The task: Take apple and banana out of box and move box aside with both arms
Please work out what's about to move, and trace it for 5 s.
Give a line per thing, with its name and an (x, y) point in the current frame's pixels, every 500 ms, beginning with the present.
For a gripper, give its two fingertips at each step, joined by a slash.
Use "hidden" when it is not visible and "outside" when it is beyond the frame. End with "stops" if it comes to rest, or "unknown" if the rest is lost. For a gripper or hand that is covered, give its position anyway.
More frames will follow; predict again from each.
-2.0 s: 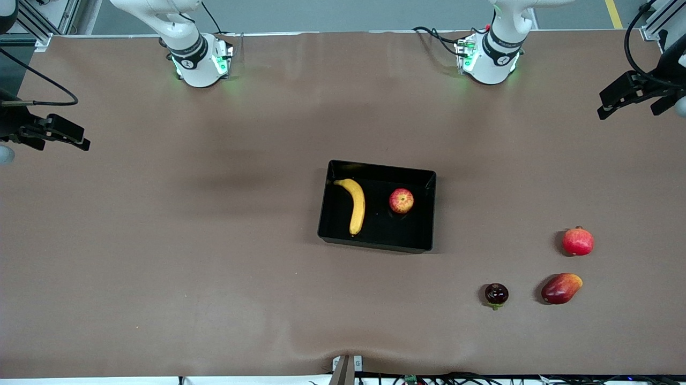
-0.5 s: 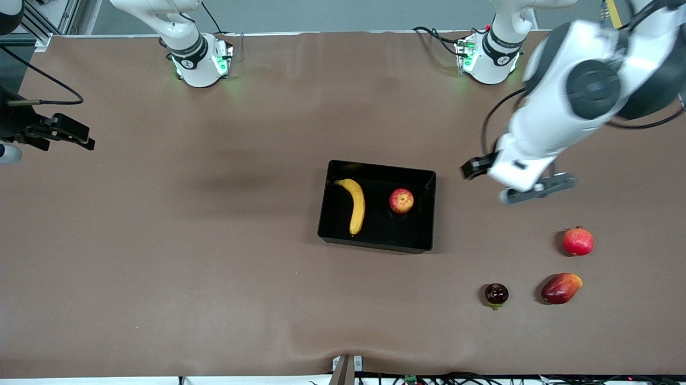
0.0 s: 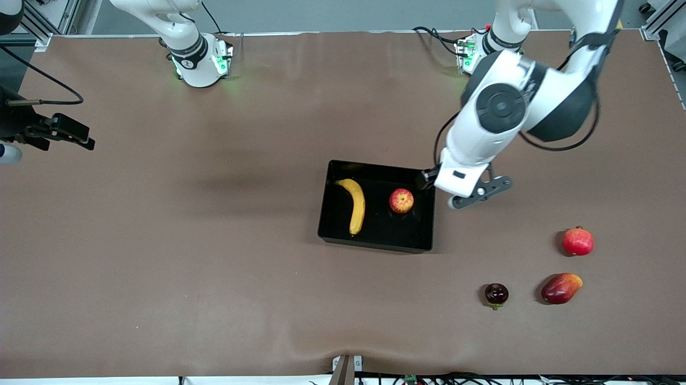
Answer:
red-yellow apple: (401, 201) (401, 201) (401, 201) (401, 201) hidden hidden hidden hidden (528, 232) (540, 244) (539, 248)
robot's left gripper: (426, 185)/(459, 172) (401, 195)/(428, 179) (394, 209)/(419, 194) (389, 207)/(413, 193) (390, 207)/(409, 196) (392, 213)/(413, 201) (433, 218)/(458, 208) (506, 224)/(532, 215) (514, 234)/(537, 226) (529, 246)/(552, 241) (530, 250)/(552, 245)
robot's right gripper: (51, 147)/(93, 146) (51, 147)/(93, 146) (51, 147)/(93, 146) (51, 147)/(93, 146) (50, 147)/(92, 147) (50, 147)/(92, 147) (56, 148)/(98, 146) (64, 148)/(106, 146) (91, 154)/(132, 148) (118, 169)/(156, 163) (145, 177)/(183, 170)

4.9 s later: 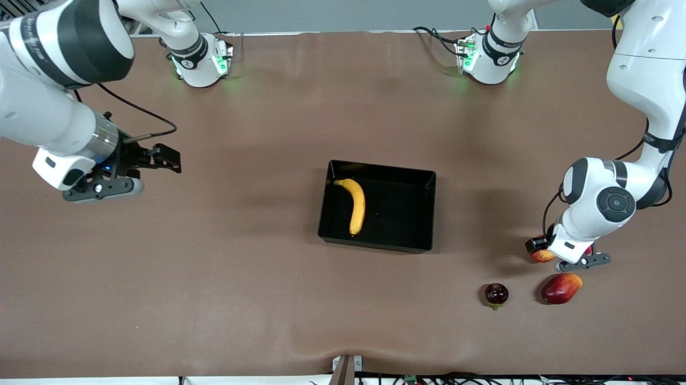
red-yellow apple: (542, 249) (530, 247) stops
robot's left gripper: (532, 250)/(555, 245) (518, 248)/(543, 243) (514, 244)/(544, 237) (497, 230)/(531, 226) (447, 205)/(482, 199) (385, 188)/(418, 182) (351, 196)/(381, 193) (346, 202)/(373, 200) (349, 204)/(368, 202) (351, 203)/(362, 202) (350, 208)/(362, 208)
robot's right gripper: (141, 176)/(179, 169) (163, 179)/(200, 172) (192, 181)/(227, 174) (213, 187)/(248, 181) (232, 194)/(265, 189) (233, 197)/(265, 193) stops

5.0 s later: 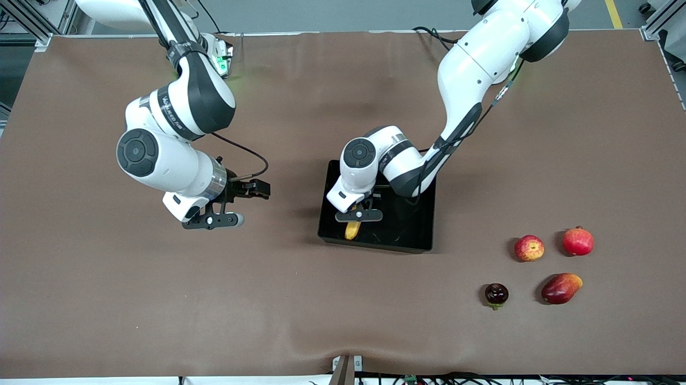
yellow banana: (354, 209) (357, 215) (370, 220) (413, 226) (480, 227) (509, 209) (511, 208) (504, 211) (497, 214) stops
black box: (377, 206) (378, 210) (378, 212) (378, 212) (378, 212) (378, 212) (378, 212) (378, 212) (379, 211) (370, 216) (342, 237)
robot's left gripper: (351, 207)/(362, 207) (349, 212)/(361, 211) (363, 218)/(376, 217) (405, 229)/(420, 228) (477, 225)/(492, 225) (509, 208)/(523, 210) (508, 208)/(521, 211) (502, 207)/(514, 210) (493, 216)/(504, 217) (489, 218)/(511, 219) (503, 222)/(539, 223)
robot's right gripper: (234, 199)/(266, 195) (242, 199)/(274, 195) (248, 200)/(280, 196) (269, 205)/(301, 200) (294, 207)/(324, 202) (304, 204)/(332, 199) (311, 203)/(334, 199) (316, 204)/(334, 201) (325, 202)/(328, 202) (324, 205)/(326, 205) (311, 216)/(312, 216)

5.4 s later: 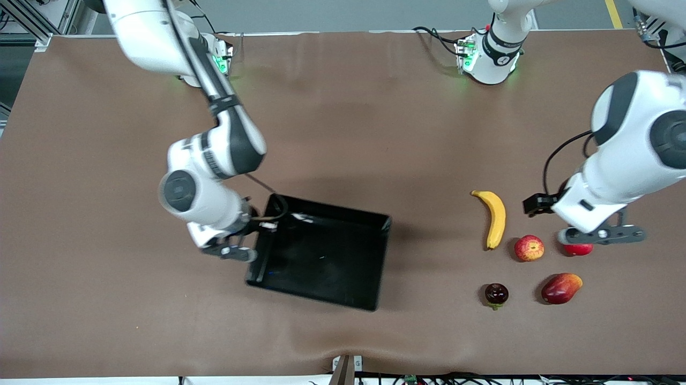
black box: (319, 252) (257, 244) (203, 233) (174, 221) (159, 218) stops
robot's left gripper: (529, 214)/(571, 212) (559, 198)/(606, 194) (571, 176)/(619, 171) (588, 139)/(638, 136) (589, 129)/(639, 127) (595, 121)/(645, 118) (592, 116)/(642, 113) (587, 121)/(636, 118) stops
robot's right gripper: (269, 230)/(270, 230) (199, 232)/(200, 232) (153, 224)/(154, 224) (124, 214)/(125, 214) (109, 210)/(110, 210) (111, 208)/(112, 208) (110, 210)/(111, 210) (108, 210)/(113, 210) (81, 216)/(106, 215) (36, 218)/(71, 214) (33, 185)/(70, 183)

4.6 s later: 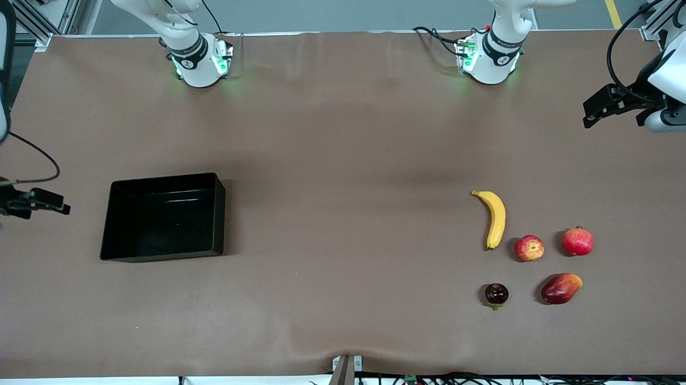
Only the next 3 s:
robot's left gripper: (586, 125)/(635, 122) (591, 125)/(640, 122) (596, 125)/(645, 121) (608, 125)/(657, 120) stops
robot's right gripper: (31, 215)/(67, 211) (33, 175)/(70, 174) (28, 133)/(70, 133) (34, 127)/(75, 128) (35, 131)/(77, 133) (37, 133)/(78, 134) (41, 133)/(82, 134)

